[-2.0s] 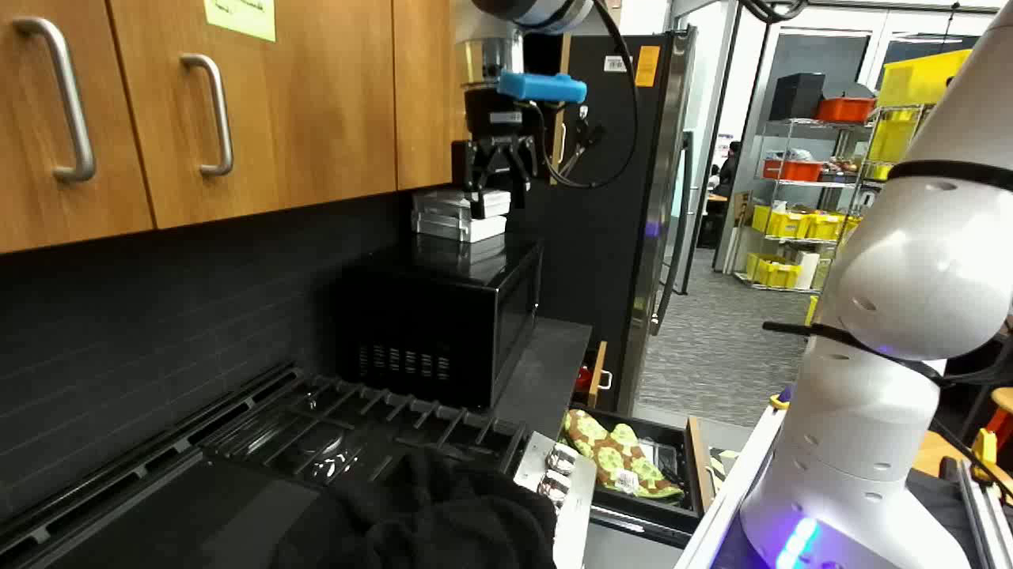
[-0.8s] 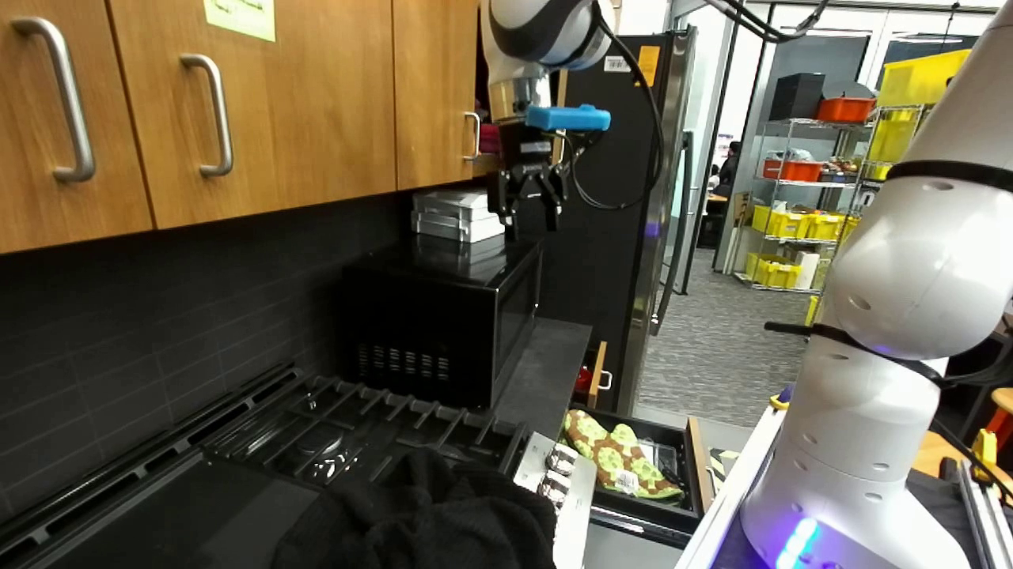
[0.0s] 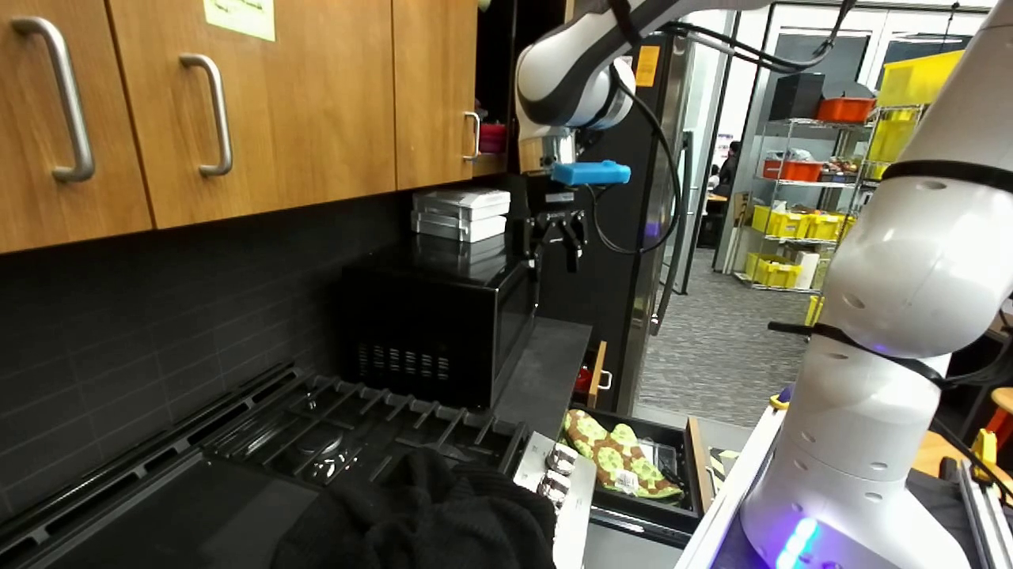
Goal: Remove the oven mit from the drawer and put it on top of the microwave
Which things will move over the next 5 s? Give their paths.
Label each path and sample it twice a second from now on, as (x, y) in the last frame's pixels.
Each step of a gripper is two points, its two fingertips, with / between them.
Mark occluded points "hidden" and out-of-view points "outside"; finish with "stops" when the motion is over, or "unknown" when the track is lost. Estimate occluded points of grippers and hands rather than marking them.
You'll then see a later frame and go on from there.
gripper: (571, 273)/(536, 282) (546, 291)/(508, 298) (546, 303)/(505, 308) (557, 315)/(513, 317) (554, 313)/(509, 315) (577, 322)/(534, 323) (591, 350)/(552, 350) (599, 383)/(560, 384) (612, 394)/(573, 394) (638, 423)/(599, 422) (665, 434)/(625, 431)

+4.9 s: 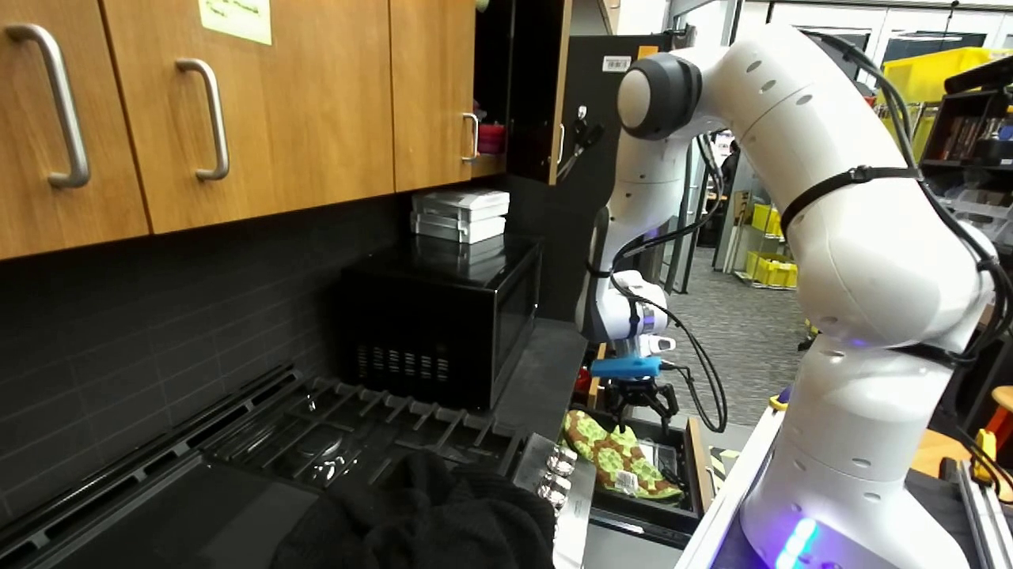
gripper: (664, 434)/(624, 432) (664, 434)/(624, 431) (662, 433)/(623, 430) (650, 439)/(615, 433) (656, 459)/(622, 453) (656, 474)/(622, 467) (648, 472)/(624, 467) (655, 474)/(628, 469) (658, 474)/(627, 469) (636, 471)/(628, 469) (632, 470)/(632, 470)

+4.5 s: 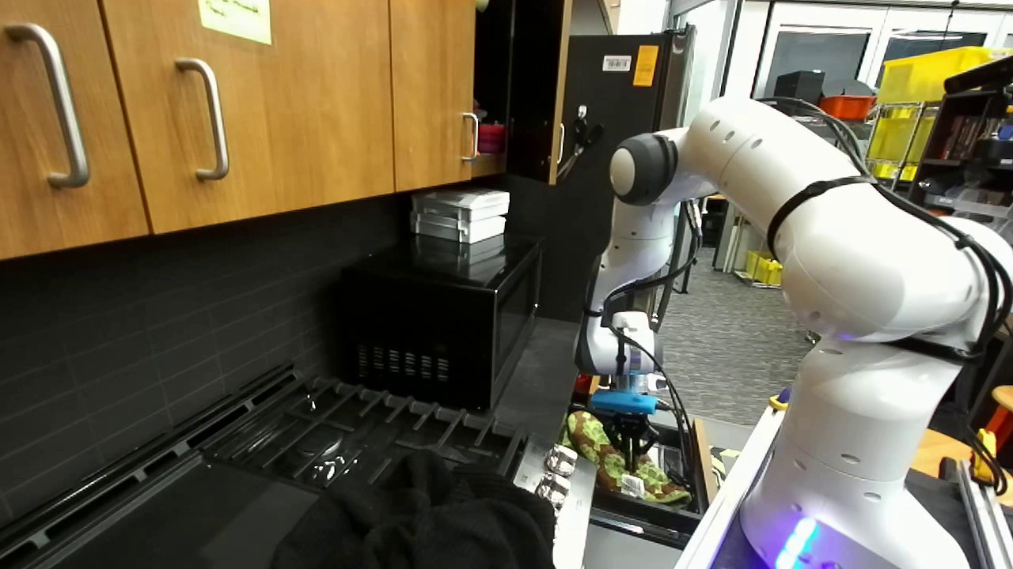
gripper: (635, 470)/(629, 469) (633, 470)/(631, 470) (646, 469)/(628, 466) (653, 444)/(618, 438) (652, 436)/(617, 428) (643, 433)/(610, 423) (649, 438)/(616, 428) (655, 439)/(630, 433) (664, 444)/(630, 435) (654, 451)/(620, 442) (637, 453)/(602, 445)

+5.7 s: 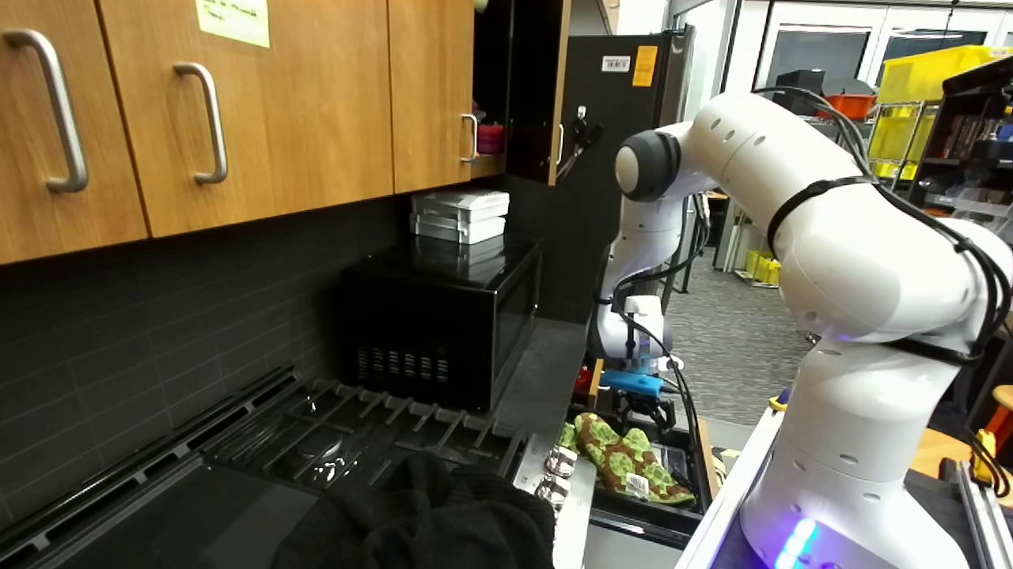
green and brown oven mitt: (630, 462) (630, 462) (630, 462) (630, 462) (632, 463) (634, 462) (635, 462) (642, 453) (652, 441) (670, 419) (657, 390)
gripper: (660, 441)/(626, 431) (656, 438)/(623, 428) (659, 443)/(626, 433) (655, 447)/(626, 438) (642, 446)/(630, 441) (638, 445)/(634, 443) (640, 440)/(637, 438) (650, 423)/(646, 422) (663, 407)/(659, 406) (678, 383)/(673, 382) (654, 343)/(650, 342)

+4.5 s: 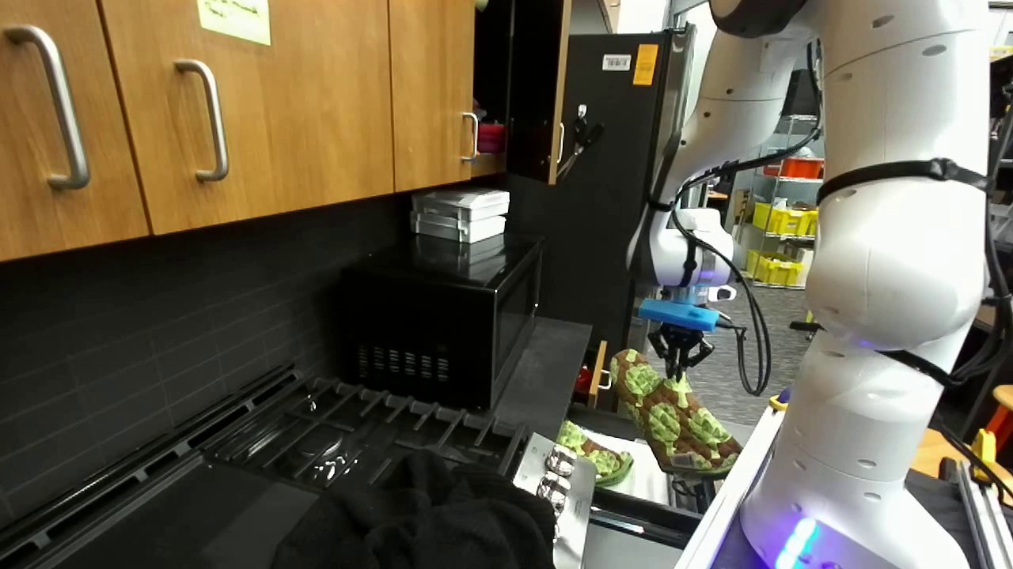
green and brown oven mitt: (671, 417) (656, 388) (658, 383) (658, 367) (648, 317) (635, 277) (616, 256) (595, 231) (570, 216) (533, 228) (501, 236)
gripper: (677, 381)/(673, 380) (653, 342)/(649, 341) (658, 346)/(654, 345) (659, 339)/(655, 338) (650, 285)/(646, 284) (635, 245)/(631, 245) (616, 225)/(613, 225) (592, 184)/(588, 185) (570, 182)/(566, 182) (539, 191)/(535, 190) (509, 209)/(506, 208)

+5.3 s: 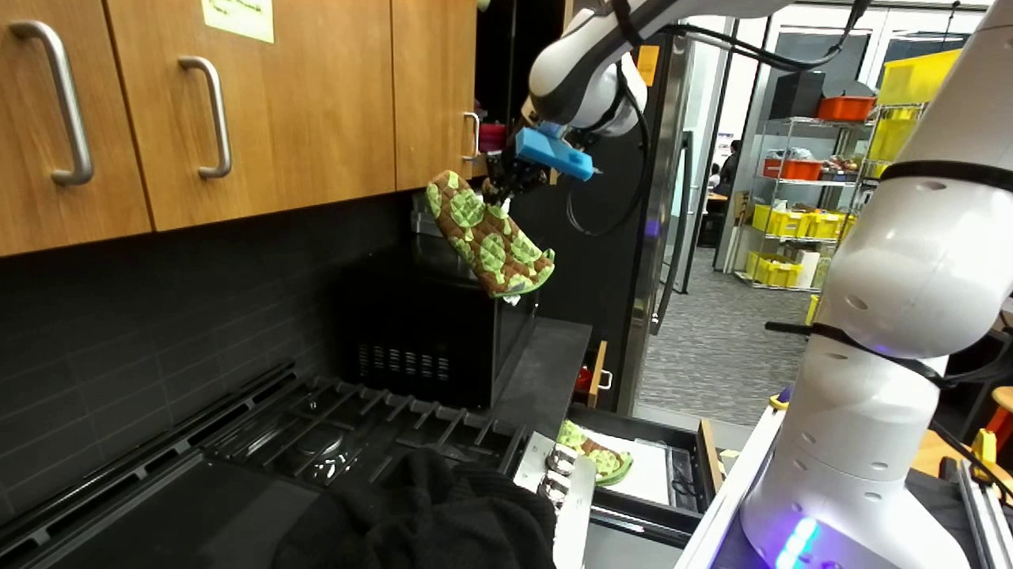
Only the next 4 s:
green and brown oven mitt: (488, 237) (485, 197) (474, 210) (465, 221) (463, 232) (462, 267) (459, 281) stops
gripper: (498, 205)/(494, 203) (495, 164)/(491, 162) (483, 180)/(479, 178) (476, 191)/(470, 189) (480, 193)/(467, 188) (480, 193)/(467, 188) (480, 193)/(467, 188) (480, 193)/(467, 188) (485, 199)/(468, 193)

